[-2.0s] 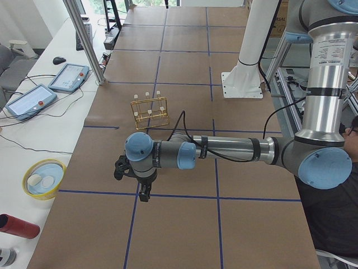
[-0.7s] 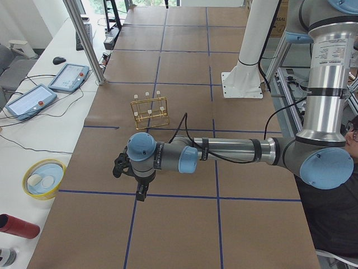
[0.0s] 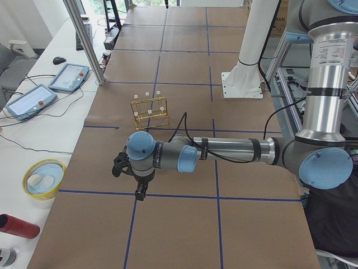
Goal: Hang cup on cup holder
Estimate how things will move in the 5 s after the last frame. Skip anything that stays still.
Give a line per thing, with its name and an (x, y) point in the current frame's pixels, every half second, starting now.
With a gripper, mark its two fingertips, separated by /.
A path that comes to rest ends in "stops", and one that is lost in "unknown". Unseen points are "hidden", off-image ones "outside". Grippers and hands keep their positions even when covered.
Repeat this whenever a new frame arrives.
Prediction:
robot's left gripper: (143, 196)/(149, 176) (141, 193)/(147, 173) (139, 190)/(146, 170) (137, 187)/(143, 167) (136, 168)/(141, 150) (138, 144)/(142, 128) (145, 135)/(148, 121) (153, 140)/(153, 125) (161, 139)/(161, 125) (163, 148)/(163, 134) (163, 150)/(163, 137)

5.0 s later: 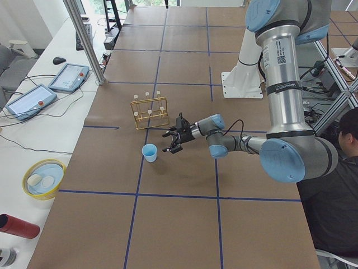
light blue cup: (149, 153) (149, 153) (149, 153) (149, 153) (149, 153) (148, 152) (147, 152) (146, 152) (146, 152) (146, 151) (147, 141)
robot's left gripper: (163, 150)/(163, 137) (163, 153)/(164, 140) (160, 158)/(161, 144) (155, 158)/(157, 145) (149, 159)/(151, 146) (145, 162)/(148, 148) (144, 162)/(146, 150) (143, 161)/(146, 150) (144, 162)/(146, 150) (144, 160)/(146, 150) (144, 151)/(147, 141)

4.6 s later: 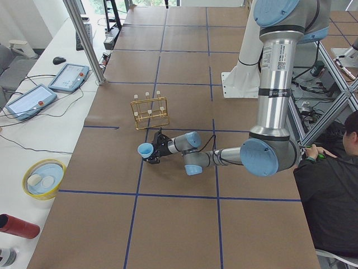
light blue cup: (146, 151) (147, 139) (148, 126) (148, 117) (147, 112) (147, 107) (144, 104) (145, 101) (151, 96) (157, 93) (159, 96)
robot's left gripper: (144, 159)/(146, 150) (144, 148)/(147, 138) (146, 136)/(152, 128) (140, 123)/(147, 120) (139, 116)/(147, 117) (139, 110)/(148, 112) (136, 101)/(143, 109) (136, 94)/(139, 108) (142, 92)/(144, 106) (151, 86)/(152, 100) (156, 90)/(156, 103)

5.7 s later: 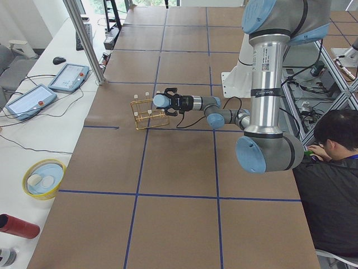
light blue cup: (162, 101) (161, 103) (160, 104) (160, 105) (160, 106) (162, 106) (163, 107) (164, 107) (164, 107) (163, 110) (163, 113)
robot's left gripper: (156, 95)/(156, 108) (155, 98)/(155, 110) (155, 99)/(155, 110) (155, 99)/(154, 111) (155, 100)/(155, 111) (157, 100)/(157, 112) (159, 102)/(158, 113) (159, 102)/(159, 113) (159, 102)/(159, 113) (160, 101)/(159, 113) (161, 99)/(160, 115)

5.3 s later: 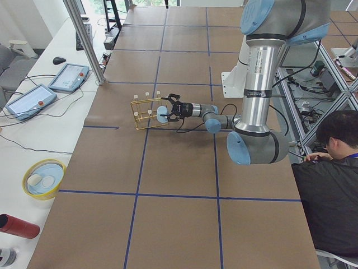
robot's left gripper: (161, 99)/(160, 115) (162, 99)/(161, 115) (164, 101)/(162, 118) (166, 105)/(163, 118) (165, 109)/(164, 112) (165, 110)/(167, 104) (168, 114)/(171, 102) (169, 118)/(173, 104) (167, 122)/(172, 109) (162, 140)/(169, 127) (161, 167)/(168, 153)

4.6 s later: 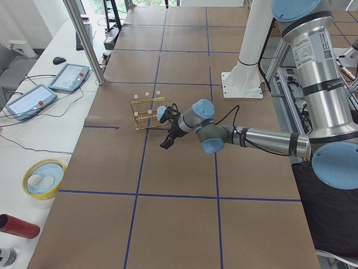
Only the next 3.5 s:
robot's left gripper: (161, 147)/(169, 134) (163, 171)/(169, 156) (165, 189)/(171, 172) (171, 198)/(177, 180) (173, 193)/(178, 174) (170, 190)/(174, 171) stops

